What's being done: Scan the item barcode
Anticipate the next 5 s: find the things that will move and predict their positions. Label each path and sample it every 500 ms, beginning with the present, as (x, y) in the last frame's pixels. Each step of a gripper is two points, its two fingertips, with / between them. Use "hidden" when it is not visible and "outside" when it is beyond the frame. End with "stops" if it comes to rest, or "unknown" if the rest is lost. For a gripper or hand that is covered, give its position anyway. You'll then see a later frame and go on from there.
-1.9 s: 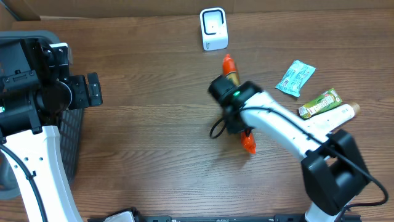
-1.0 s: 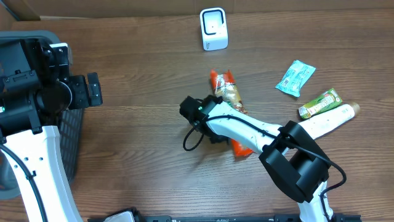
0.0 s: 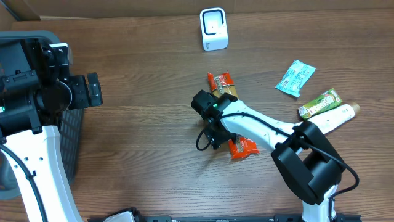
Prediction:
spaghetti pack with orange ends: (233, 115) (233, 113) (223, 103) (216, 88) (224, 64) (231, 53) (236, 23) (236, 24) (238, 23) (242, 26) (240, 26)
robot's right gripper: (221, 143)/(243, 129) (239, 133)/(241, 132) (237, 126)/(239, 125) (219, 111)/(221, 111) (229, 92)/(230, 92) (236, 80)/(239, 79) (240, 49)/(242, 48) (241, 42)/(242, 40) (250, 35)/(251, 34) (250, 40)/(251, 39) (250, 41)/(251, 39)

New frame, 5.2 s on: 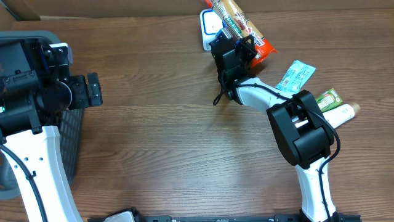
spaghetti pack with orange ends: (239, 26) (234, 28) (228, 29) (222, 31) (255, 56) (288, 80) (301, 90) stops
light blue packet: (295, 78) (295, 78) (295, 78) (295, 78) (292, 73) (288, 69) (280, 60) (276, 55) stops
robot's right gripper: (250, 41)/(251, 40) (249, 41)/(250, 40) (247, 45)/(248, 44) (239, 51)/(240, 49) (341, 87)/(343, 89) (301, 100)/(308, 107) (296, 86)/(315, 101) (316, 101)/(349, 117) (325, 121)/(359, 134) (324, 127)/(358, 141) (336, 115)/(369, 125)

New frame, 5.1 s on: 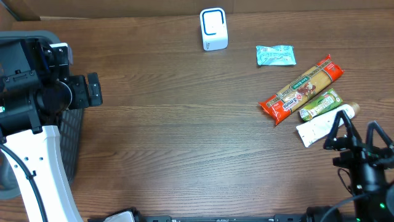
robot's right gripper: (334, 112)/(367, 122) (321, 114)/(350, 116) (309, 116)/(336, 119) (301, 120)/(327, 126) (301, 120)/(327, 126) (292, 123)/(317, 127) (291, 123)/(317, 127) (296, 122)/(322, 125) stops

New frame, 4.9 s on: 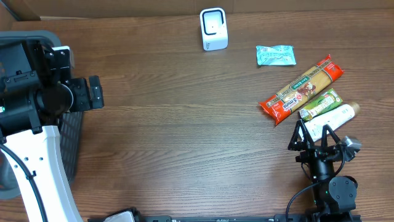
robot's left gripper: (59, 96)/(99, 90) (81, 89)/(116, 86) (112, 108)/(140, 107) (121, 130)/(148, 128) (125, 149)/(150, 143) (123, 151)/(148, 143) (116, 143)/(142, 136) (103, 130)/(134, 125) (106, 132)/(137, 129) stops

